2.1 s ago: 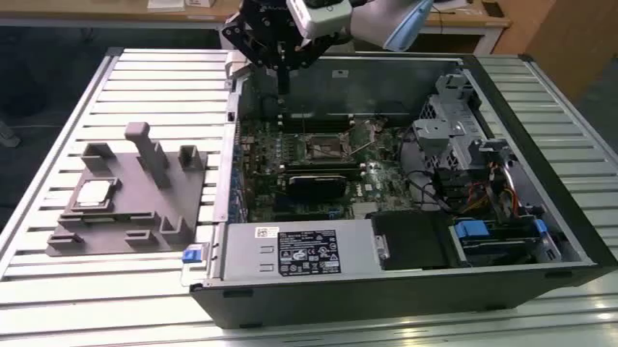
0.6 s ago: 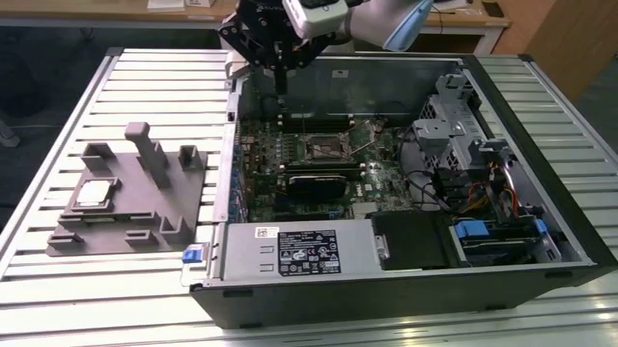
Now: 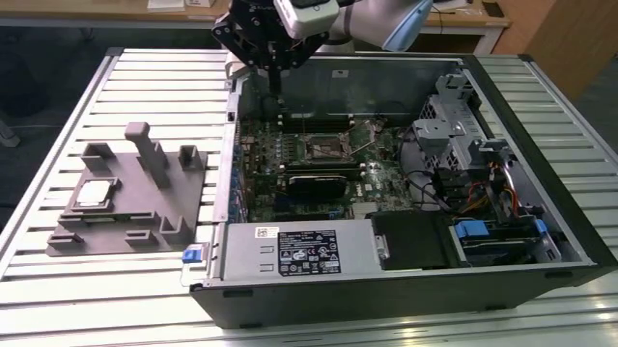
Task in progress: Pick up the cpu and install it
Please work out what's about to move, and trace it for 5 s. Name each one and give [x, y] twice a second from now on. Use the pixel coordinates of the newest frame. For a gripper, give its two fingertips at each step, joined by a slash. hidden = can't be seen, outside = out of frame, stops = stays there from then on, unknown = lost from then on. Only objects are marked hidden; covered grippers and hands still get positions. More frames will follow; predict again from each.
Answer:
gripper: [278, 98]/[277, 98] [273, 98]/[273, 98] [268, 98]/[268, 98] [261, 98]/[261, 98] [254, 99]/[254, 99] [247, 99]/[247, 99] [241, 99]/[240, 99] [235, 100]/[234, 100] [230, 100]/[230, 100] [226, 100]/[225, 100] [221, 101]/[220, 101]

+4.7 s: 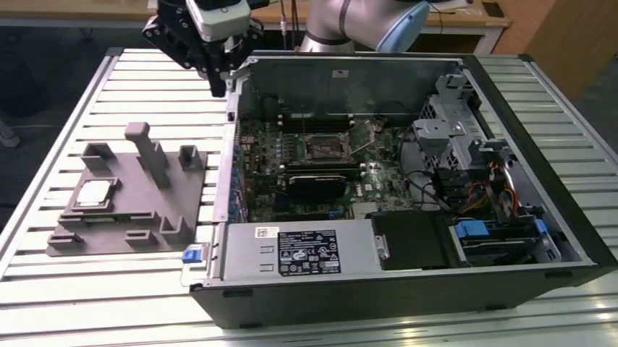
gripper: [224, 101]/[223, 100] [219, 101]/[218, 101] [213, 101]/[213, 101] [208, 101]/[208, 101] [204, 101]/[204, 101] [199, 102]/[199, 102] [195, 102]/[194, 102] [189, 103]/[189, 103] [183, 105]/[183, 105] [177, 108]/[177, 108] [171, 111]/[171, 111]

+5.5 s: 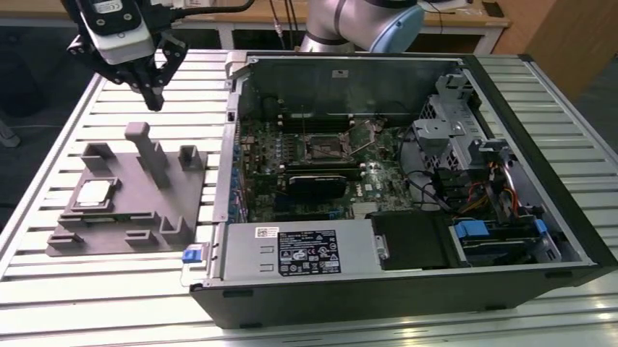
gripper: [164, 113]/[164, 113] [157, 116]/[157, 116] [150, 118]/[149, 118] [142, 120]/[142, 120] [135, 123]/[135, 123] [129, 125]/[128, 125] [123, 129]/[122, 129] [116, 132]/[116, 132] [110, 134]/[109, 134] [106, 138]/[106, 138] [104, 140]/[104, 140]

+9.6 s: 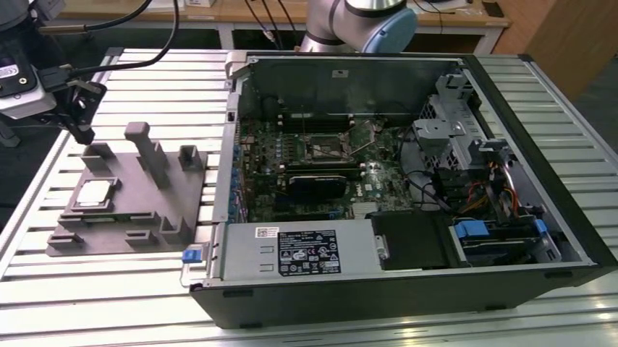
gripper: [96, 146]/[95, 146] [95, 146]/[94, 146] [94, 146]/[93, 146] [92, 147]/[92, 147] [91, 147]/[90, 147] [89, 148]/[88, 148] [87, 148]/[87, 148] [86, 150]/[86, 150] stops

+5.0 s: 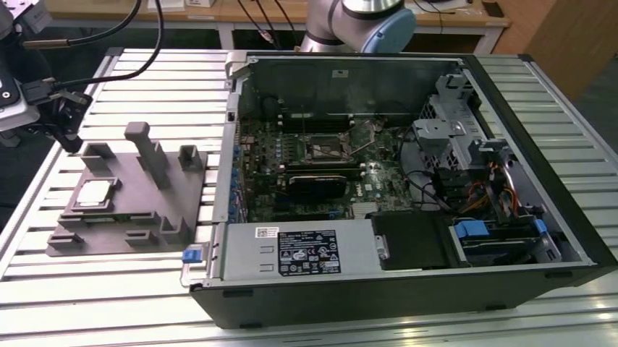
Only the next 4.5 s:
gripper: [84, 154]/[83, 154] [83, 154]/[82, 154] [81, 155]/[81, 155] [80, 155]/[79, 155] [78, 156]/[78, 156] [77, 157]/[77, 157] [75, 157]/[75, 157] [73, 158]/[73, 158] stops

